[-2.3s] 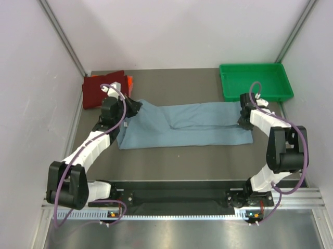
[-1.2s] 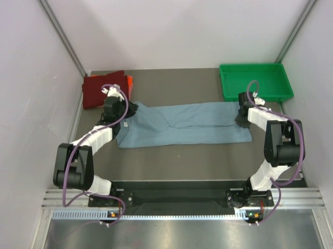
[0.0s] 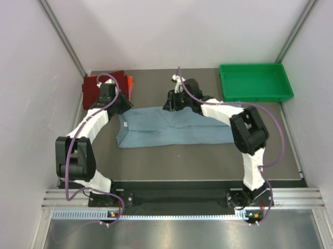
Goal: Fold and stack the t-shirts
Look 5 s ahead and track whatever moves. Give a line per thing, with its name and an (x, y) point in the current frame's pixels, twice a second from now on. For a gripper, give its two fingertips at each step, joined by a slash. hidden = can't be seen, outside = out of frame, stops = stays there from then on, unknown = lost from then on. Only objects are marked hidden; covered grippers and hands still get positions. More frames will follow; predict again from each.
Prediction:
robot's left gripper: (130, 108)/(133, 106) (125, 111)/(128, 109) (126, 112)/(128, 109) (124, 117)/(127, 114) (123, 119)/(126, 116) (124, 121)/(128, 119) (126, 123)/(129, 120) (133, 108)/(137, 105) (141, 105)/(145, 103) (141, 105)/(145, 104) (145, 107)/(145, 107)
robot's right gripper: (164, 108)/(168, 107) (156, 112)/(161, 111) (156, 112)/(156, 112) (159, 110)/(159, 110) (165, 105)/(165, 105) (171, 109)/(171, 109) stops

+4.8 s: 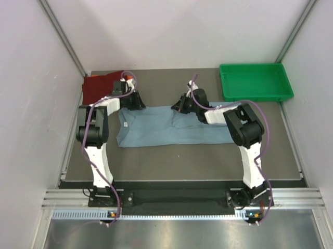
robot's left gripper: (143, 108)/(145, 107) (146, 104)/(146, 104) (146, 100)/(146, 100) (146, 102)/(146, 102) (145, 102)/(145, 102) (146, 100)/(146, 100) (145, 101)/(145, 101) (144, 103)/(144, 103) (137, 113)/(138, 113) (136, 104)/(138, 104) (145, 111)/(147, 110)
robot's right gripper: (172, 107)/(172, 107) (172, 107)/(172, 107) (173, 103)/(173, 103) (173, 107)/(174, 108) (171, 106)/(174, 106) (172, 108)/(173, 108) (174, 107)/(174, 107) (174, 110)/(174, 110) (168, 119)/(169, 119) (168, 122)/(169, 122) (166, 119)/(167, 118)

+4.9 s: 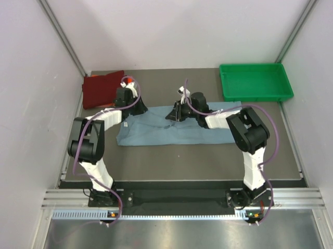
robot's left gripper: (145, 110)/(147, 110) (143, 114)/(145, 114) (143, 111)/(145, 110) (141, 124)/(143, 124) (136, 120)/(139, 119) (128, 146)/(131, 145) (123, 146)/(126, 145) (121, 146)/(124, 144) (119, 145)/(122, 144) (116, 145)/(120, 143) (124, 134)/(130, 130)
robot's right gripper: (165, 118)/(167, 117) (170, 123)/(171, 123) (169, 121)/(170, 121) (169, 126)/(171, 125) (167, 124)/(169, 123) (170, 139)/(172, 139) (180, 138)/(182, 138) (208, 131)/(210, 132) (223, 132)/(226, 133) (229, 130)/(232, 131) (213, 109)/(218, 110)

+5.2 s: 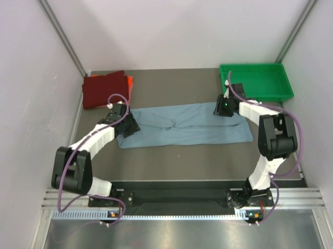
robot's left gripper: (133, 133)/(139, 129) (134, 134)/(140, 130) (132, 133)/(139, 129) (132, 132)/(140, 129) (136, 130)/(143, 126) (137, 127)/(144, 125) (114, 140)/(120, 135) (120, 140)/(120, 140) stops
robot's right gripper: (214, 114)/(219, 115) (219, 119)/(224, 121) (224, 125)/(228, 126) (224, 117)/(229, 118) (231, 123)/(236, 124) (234, 123)/(240, 125) (189, 105)/(195, 104) (180, 107)/(184, 104) (190, 106)/(195, 103) (199, 104)/(205, 102) (234, 93)/(243, 94)

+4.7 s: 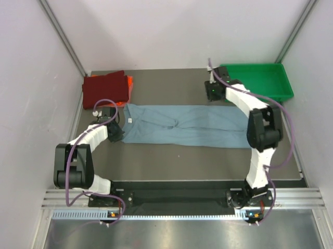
light blue t-shirt: (188, 126) (188, 126) (188, 126) (188, 126) (193, 127) (202, 131) (205, 133) (206, 133) (206, 132) (203, 128) (199, 124)
robot's left gripper: (121, 138)/(121, 138) (123, 140)/(123, 140) (127, 141)/(127, 141) (127, 140)/(127, 140) (132, 142)/(132, 142) (132, 136)/(132, 136) (129, 128)/(134, 125) (133, 133)/(139, 130) (138, 127)/(138, 127) (139, 106)/(139, 106) (147, 86)/(147, 86)
robot's right gripper: (210, 100)/(217, 99) (246, 105)/(255, 107) (244, 114)/(250, 116) (245, 113)/(246, 113) (251, 117)/(251, 117) (266, 130)/(266, 130) (270, 127)/(275, 130) (233, 104)/(241, 105) (220, 104)/(227, 104) (214, 109)/(221, 109) (204, 104)/(211, 104)

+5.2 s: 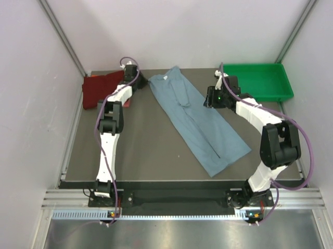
light blue t-shirt: (198, 122) (195, 120) (195, 120) (195, 120) (195, 120) (195, 120) (195, 120) (195, 120) (195, 120) (193, 123) (188, 127)
robot's left gripper: (148, 82)/(148, 82) (140, 89)/(144, 85) (160, 102)/(164, 100) (167, 105)/(171, 103) (165, 106)/(169, 105) (167, 129)/(172, 127) (188, 154)/(195, 151) (198, 169)/(205, 167) (204, 171)/(209, 169) (203, 172)/(203, 172) (182, 176)/(182, 176)
robot's right gripper: (204, 105)/(211, 105) (203, 112)/(211, 111) (201, 144)/(203, 143) (202, 160)/(205, 159) (201, 162)/(205, 161) (199, 136)/(204, 135) (207, 128)/(212, 127) (212, 130)/(217, 129) (213, 133)/(219, 132) (212, 135)/(218, 133) (206, 138)/(211, 137)

